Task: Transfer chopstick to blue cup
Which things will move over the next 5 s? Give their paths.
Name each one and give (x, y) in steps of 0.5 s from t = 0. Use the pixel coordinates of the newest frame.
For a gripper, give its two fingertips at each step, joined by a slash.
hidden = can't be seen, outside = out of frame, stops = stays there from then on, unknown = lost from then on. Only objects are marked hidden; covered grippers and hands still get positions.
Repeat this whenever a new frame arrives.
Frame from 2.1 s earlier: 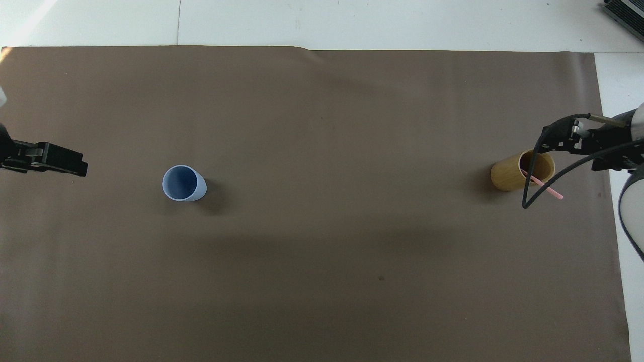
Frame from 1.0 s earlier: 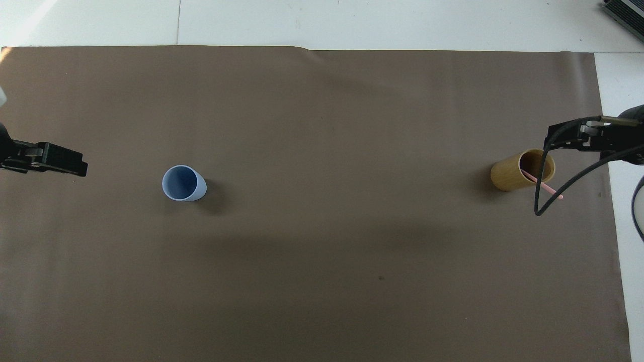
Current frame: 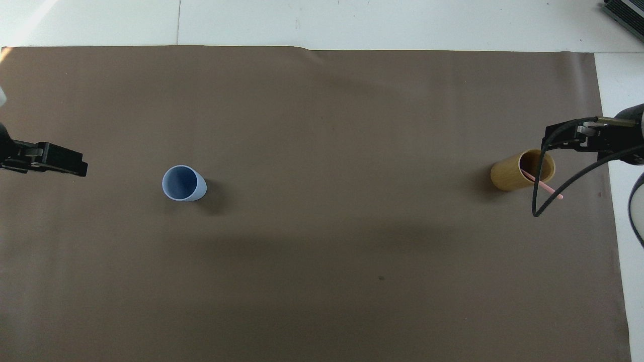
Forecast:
blue cup: (184, 183) (184, 183) (184, 183) (184, 183) (184, 183) (184, 183) (184, 183) (184, 183) (185, 180) (200, 169) (273, 158)
robot's left gripper: (79, 168)/(23, 166) (79, 168)/(23, 166) (79, 168)/(23, 166) (79, 168)/(23, 166) (79, 168)/(23, 166) (79, 168)/(23, 166) (126, 170)/(79, 172) (184, 178)/(145, 181) (175, 181)/(163, 182) (177, 167)/(176, 167) (261, 158)/(259, 158)
robot's right gripper: (600, 153)/(546, 143) (600, 153)/(546, 143) (600, 153)/(546, 143) (600, 153)/(547, 143) (600, 153)/(547, 143) (601, 153)/(548, 143) (601, 154)/(548, 144) (609, 150)/(557, 142) (600, 181)/(557, 179) (566, 198)/(544, 199) (559, 198)/(556, 199)

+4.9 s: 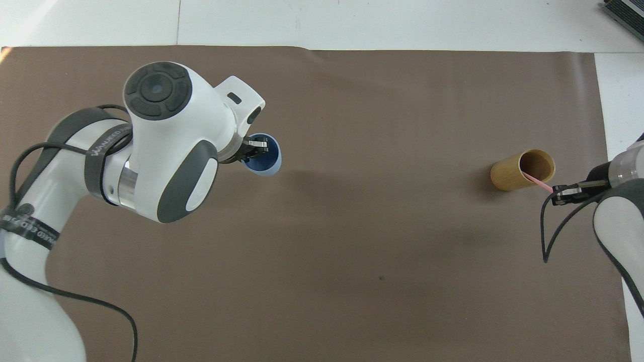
blue cup: (262, 155) (326, 171) (349, 185) stops
pink chopstick: (536, 180) (547, 174) (557, 169) (512, 178) (450, 194) (393, 206) (359, 200) (354, 200) stops
robot's left gripper: (245, 155)/(243, 155) (307, 171)/(305, 171) (333, 184)/(331, 184) (344, 180)/(319, 183) (301, 147)/(260, 158) (189, 136)/(143, 144) (84, 158)/(35, 155) (48, 179)/outside (41, 175)/outside (56, 174)/outside (52, 177)/outside
robot's right gripper: (559, 199)/(555, 199) (578, 194)/(574, 194) (598, 195)/(593, 195) (539, 201)/(535, 200) (472, 214)/(468, 212) (402, 230)/(398, 227) (358, 216)/(355, 214) (369, 209)/(349, 196) (416, 179)/(375, 159) (509, 154)/(460, 141) (591, 163)/(535, 157)

